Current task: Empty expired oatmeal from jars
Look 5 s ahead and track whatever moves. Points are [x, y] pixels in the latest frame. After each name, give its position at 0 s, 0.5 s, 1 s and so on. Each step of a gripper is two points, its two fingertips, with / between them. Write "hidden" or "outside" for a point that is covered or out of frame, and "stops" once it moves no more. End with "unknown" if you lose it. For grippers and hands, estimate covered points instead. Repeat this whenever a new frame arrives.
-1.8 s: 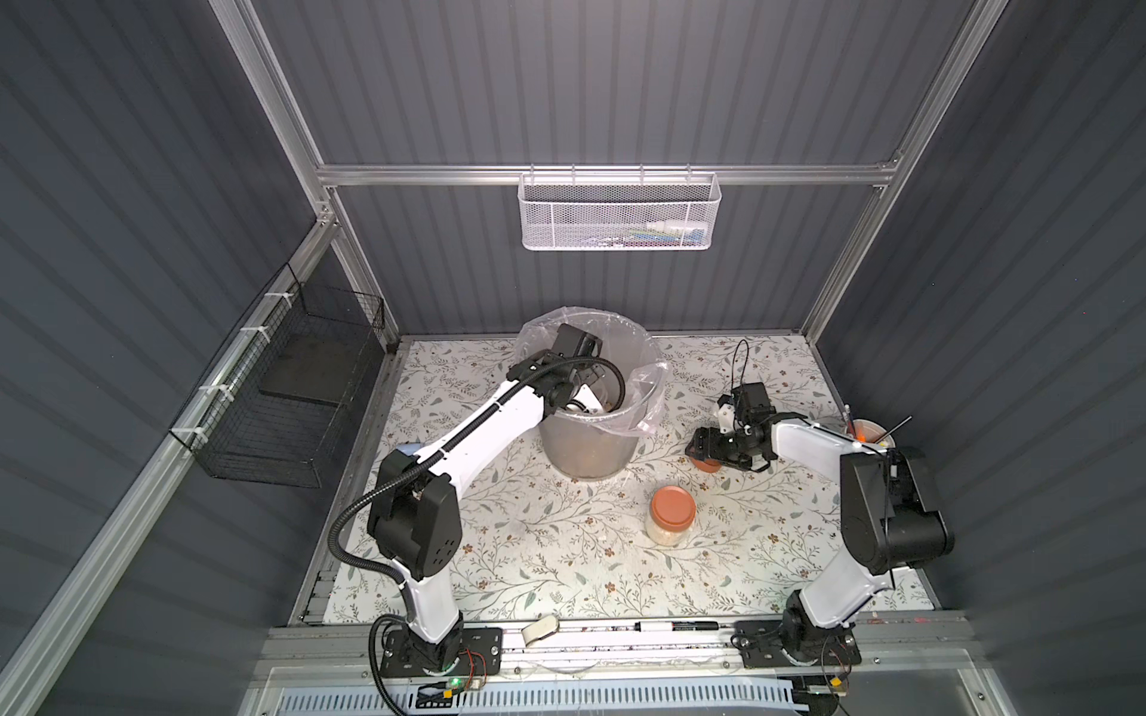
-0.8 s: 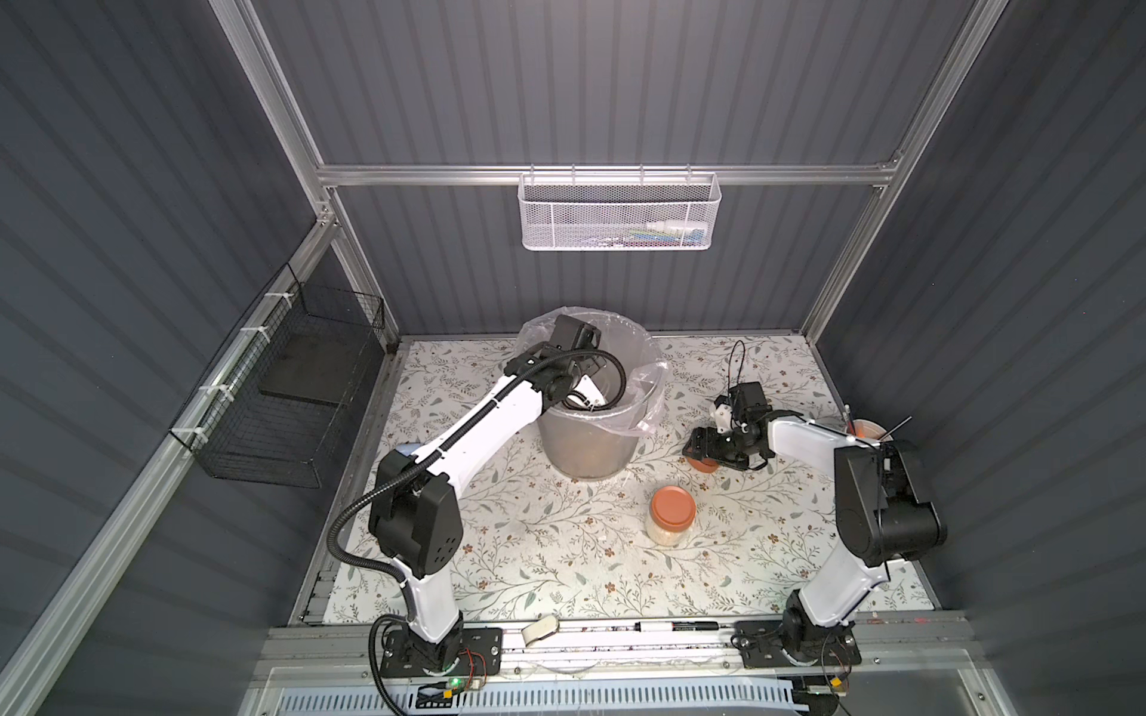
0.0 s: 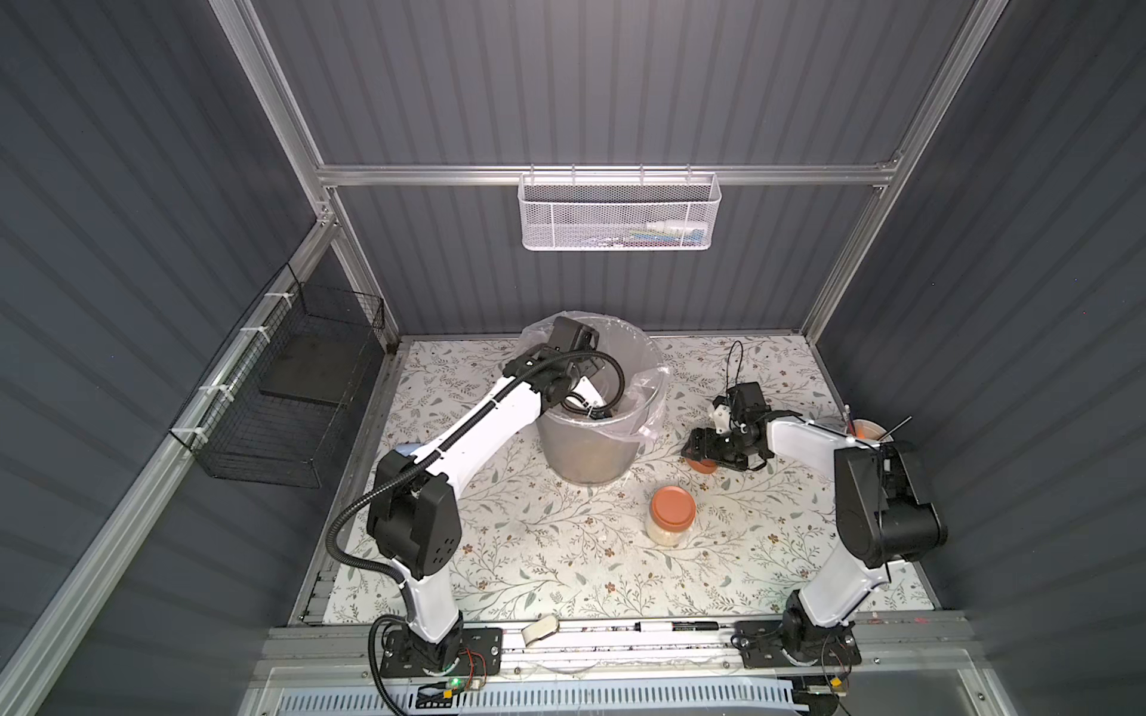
clear open jar: hidden hidden [588, 395] [592, 390] [586, 368] [572, 344] [578, 329] [586, 332] [580, 327] [590, 343] [590, 350]
left gripper: [564, 405]/[600, 385] [568, 409]/[604, 389] [569, 401]/[606, 381] [577, 400]/[605, 373] [581, 387]/[587, 349] [574, 376]/[558, 330] [594, 356]/[567, 316] [608, 364]/[575, 323] [603, 359]/[572, 320] [612, 375]/[581, 332] [611, 382]/[581, 336]
right gripper: [682, 455]/[691, 435] [680, 455]/[691, 435] [679, 455]/[689, 435] [680, 455]/[687, 434] [688, 437]/[695, 416] [695, 414]/[694, 390] [673, 396]/[645, 358] [633, 376]/[601, 341] [619, 367]/[587, 335] [609, 361]/[584, 330] [604, 360]/[582, 329]

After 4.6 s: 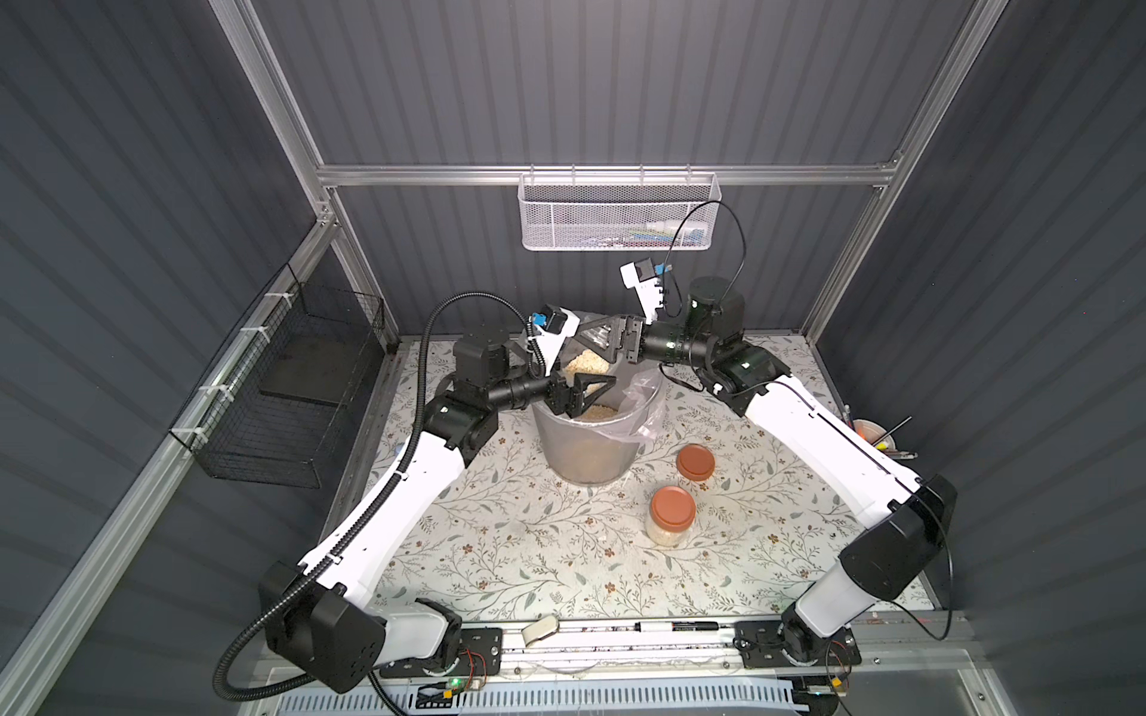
left gripper: [614, 379]/[584, 335] [611, 383]/[580, 337] [608, 376]/[577, 335] [602, 378]/[572, 339] [596, 383]/[566, 344] [599, 374]/[567, 336] [598, 371]/[568, 335] [595, 375]/[563, 339] [590, 387]/[560, 348] [588, 374]/[563, 336] [584, 362]/[574, 322]
right gripper: [607, 360]/[584, 329] [603, 360]/[582, 329] [600, 357]/[576, 329] [605, 348]/[581, 319] [612, 338]/[589, 306] [611, 340]/[588, 309] [606, 343]/[582, 313] [601, 347]/[574, 316] [603, 346]/[578, 317] [621, 341]/[597, 312] [647, 340]/[626, 314]

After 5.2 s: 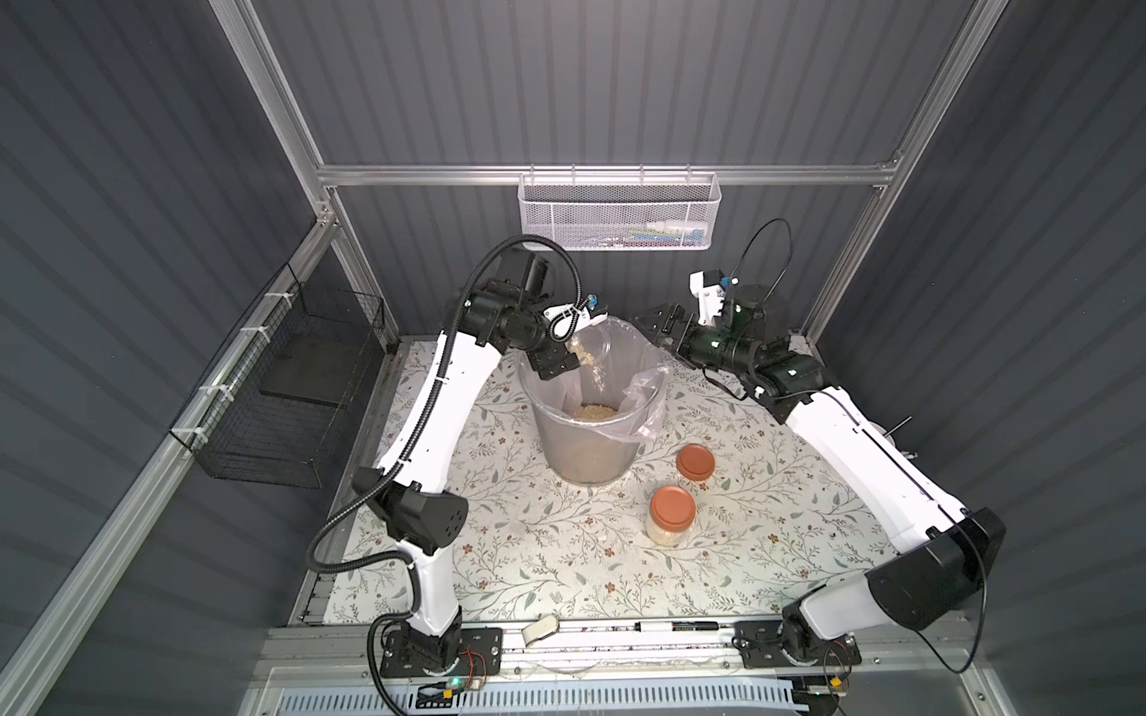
bin with clear plastic liner: [591, 397] [591, 399] [589, 401] [586, 403] [584, 402] [586, 392] [587, 379] [587, 372] [585, 365] stops
clear open jar: [580, 342] [596, 394] [587, 394] [584, 397] [581, 395] [575, 395] [567, 403] [557, 392] [562, 380] [567, 385] [577, 394]
left gripper: [578, 367]/[580, 326] [580, 412]/[600, 376] [571, 410]/[595, 376] [568, 414]/[591, 379] [564, 414]/[587, 377] [559, 418]/[581, 378] [553, 433]/[573, 389] [543, 424]/[562, 379] [547, 408]/[566, 366] [550, 413]/[573, 371] [557, 418]/[586, 380]
right gripper: [657, 344]/[638, 320] [663, 351]/[646, 329] [646, 365]/[639, 344] [641, 367]/[635, 345] [636, 370]/[630, 346] [627, 368]/[616, 343] [614, 366]/[599, 342] [607, 363]/[591, 340] [612, 360]/[597, 337] [620, 359]/[606, 335] [630, 362]/[617, 337]

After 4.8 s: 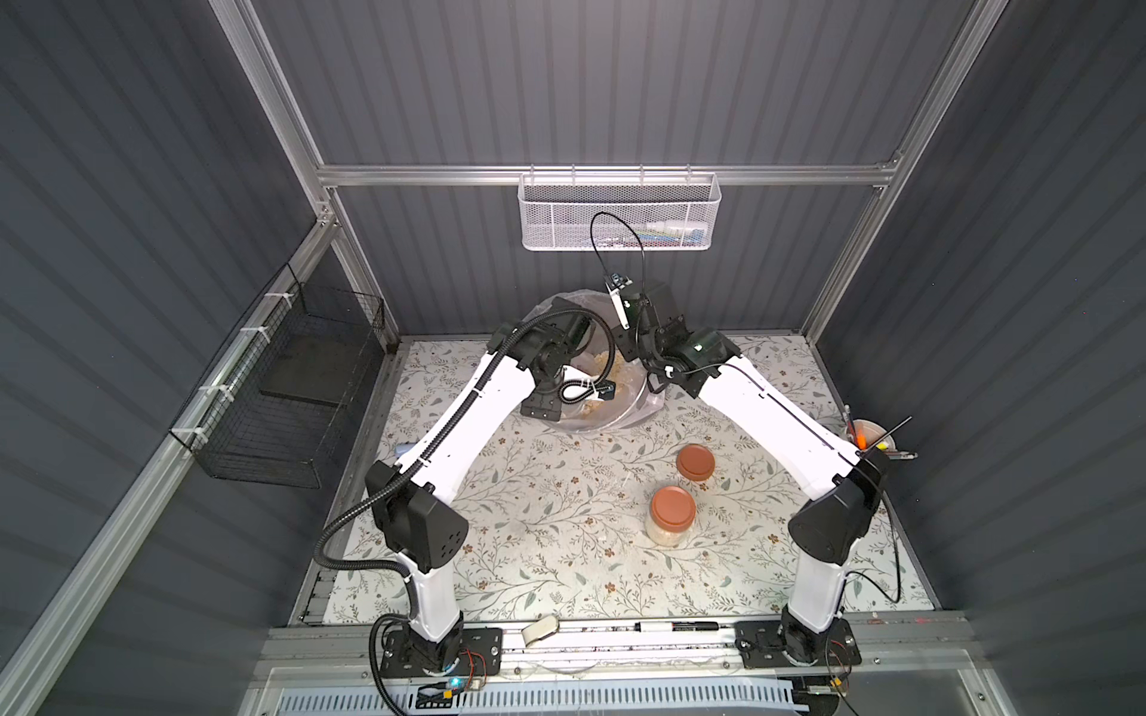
bin with clear plastic liner: [585, 360] [580, 358] [573, 361] [570, 363] [569, 363] [570, 363] [571, 362] [569, 384] [568, 400] stops
clear open jar: [577, 394] [578, 394] [587, 391] [578, 400] [576, 403] [582, 396] [570, 382] [563, 358] [562, 344] [562, 348] [548, 347]
left gripper: [557, 419]/[584, 379] [557, 415]/[589, 381] [569, 406]/[601, 377] [559, 415]/[595, 387] [558, 417]/[595, 390] [562, 411]/[596, 380] [549, 401]/[575, 362] [547, 381]/[563, 340] [550, 370]/[557, 328] [550, 374]/[556, 331] [544, 372]/[537, 332]

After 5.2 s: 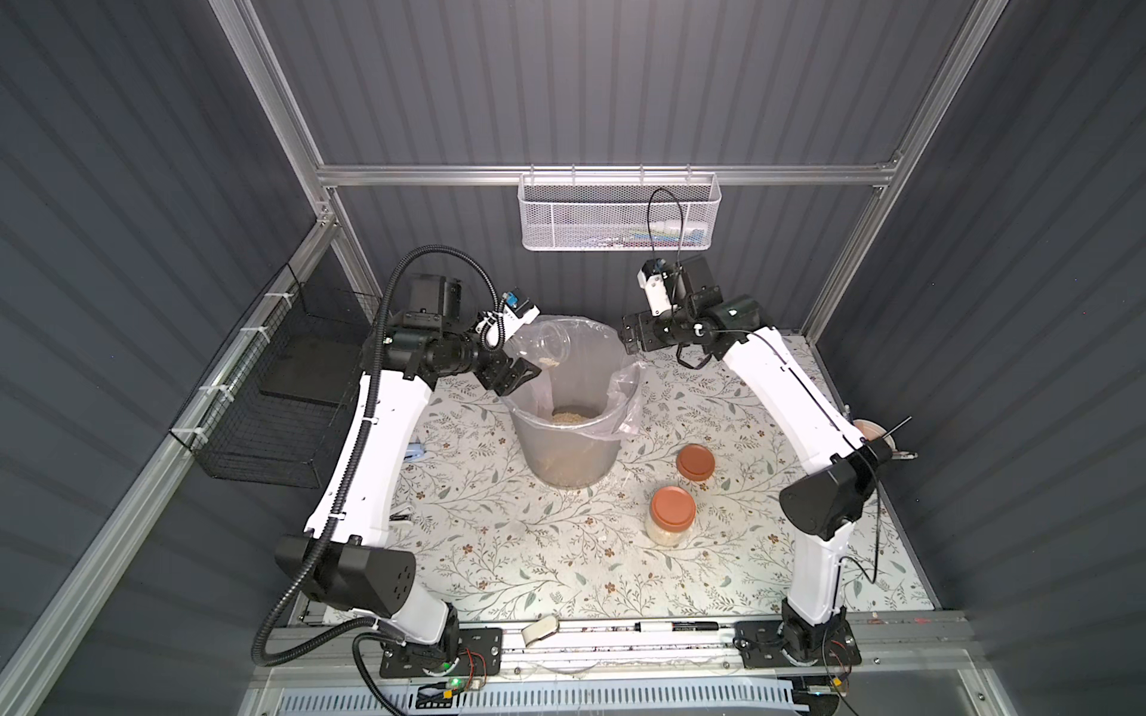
clear open jar: [543, 345] [552, 353] [570, 377] [571, 395] [572, 406] [573, 415] [577, 415] [579, 413] [577, 412] [568, 412] [544, 382]
left gripper: [541, 371]/[528, 331] [549, 379]/[543, 338] [562, 403]/[576, 362] [558, 421]/[579, 381] [557, 427]/[582, 391] [557, 431]/[584, 400] [561, 431]/[589, 400] [561, 429]/[589, 397] [557, 429]/[585, 395] [548, 431]/[576, 394] [529, 412]/[542, 368]

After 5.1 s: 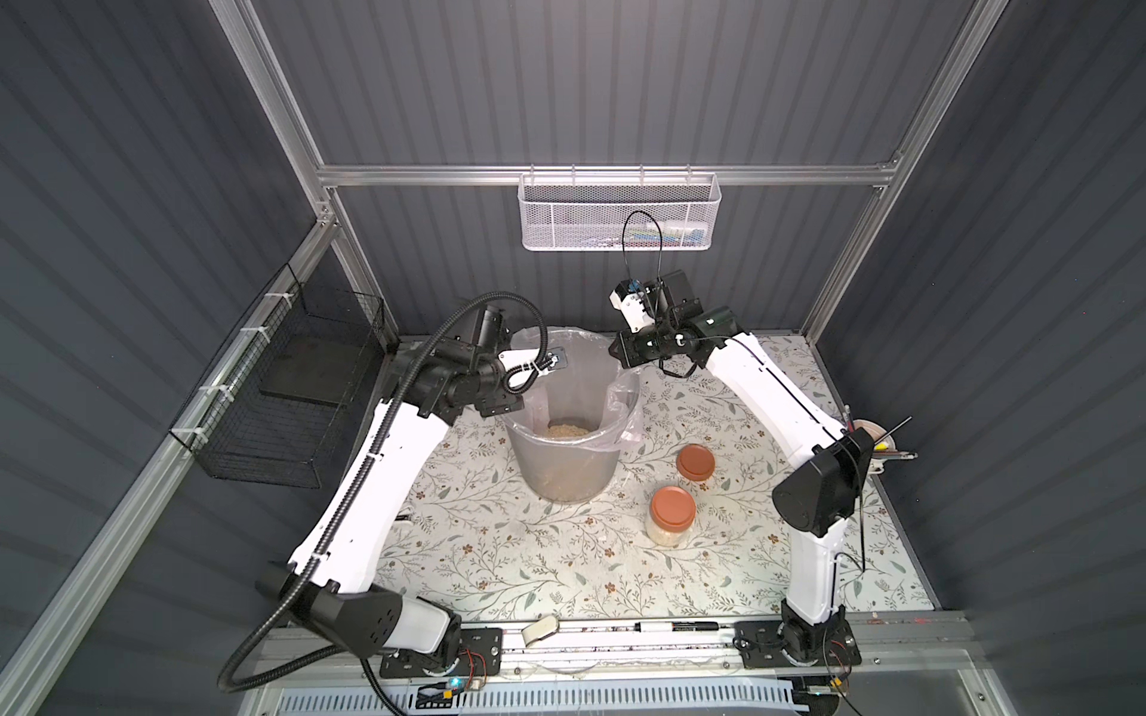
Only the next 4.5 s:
clear open jar: [535, 371] [533, 360] [535, 340] [548, 317] [553, 313] [557, 319] [572, 320] [674, 332] [723, 390] [720, 411]
left gripper: [523, 405]/[530, 358] [533, 396]/[519, 350] [543, 373]/[513, 334] [560, 353]/[521, 323] [566, 350]/[527, 323] [569, 350]/[533, 318] [566, 350]/[531, 313] [534, 345]/[498, 325] [501, 368]/[467, 362] [491, 386]/[457, 382]
right gripper: [621, 367]/[607, 345] [617, 366]/[601, 346] [637, 361]/[612, 335] [645, 353]/[607, 321] [609, 344]/[569, 311] [587, 347]/[550, 315] [590, 343]/[560, 314] [666, 360]/[651, 330] [706, 412]/[705, 384] [704, 427]/[709, 402]

